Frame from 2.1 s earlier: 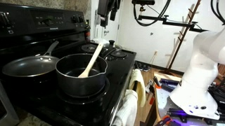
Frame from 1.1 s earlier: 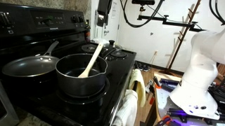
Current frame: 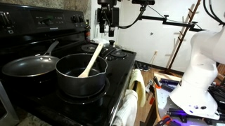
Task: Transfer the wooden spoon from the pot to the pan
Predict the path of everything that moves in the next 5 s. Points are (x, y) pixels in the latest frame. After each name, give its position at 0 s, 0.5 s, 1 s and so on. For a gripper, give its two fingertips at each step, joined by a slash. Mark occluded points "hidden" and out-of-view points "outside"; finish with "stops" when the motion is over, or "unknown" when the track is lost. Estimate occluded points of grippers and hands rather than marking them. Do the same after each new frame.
wooden slotted spoon: (90, 64) (90, 64) (90, 64) (90, 64) (90, 64) (86, 63) (80, 61) (75, 56) (71, 43) (70, 40) (66, 40)
black saucepan: (82, 75) (82, 75) (82, 75) (82, 75) (82, 75) (80, 75) (77, 76) (76, 76) stops
gripper: (102, 33)/(111, 37) (99, 37)/(110, 41) (96, 41)/(107, 46) (94, 48)/(106, 52) (95, 49)/(106, 52) (97, 49)/(103, 51) (97, 49)/(101, 51) (97, 39)/(101, 39) (98, 23)/(102, 23) (98, 24)/(102, 24) (87, 20)/(90, 22)

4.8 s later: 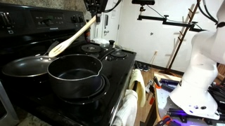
wooden slotted spoon: (72, 39) (56, 42) (45, 45) (40, 50) (40, 54) (45, 54) (49, 54) (49, 59) (47, 60) (47, 61) (46, 63)
gripper: (94, 21)/(98, 22) (76, 23)/(79, 25) (66, 31)/(69, 33) (66, 35)/(68, 37) (67, 44)/(68, 46) (73, 42)/(74, 44) (75, 43)/(76, 45) (76, 48)/(78, 49) (74, 50)/(76, 51) (74, 51)/(75, 53) (75, 50)/(77, 53)

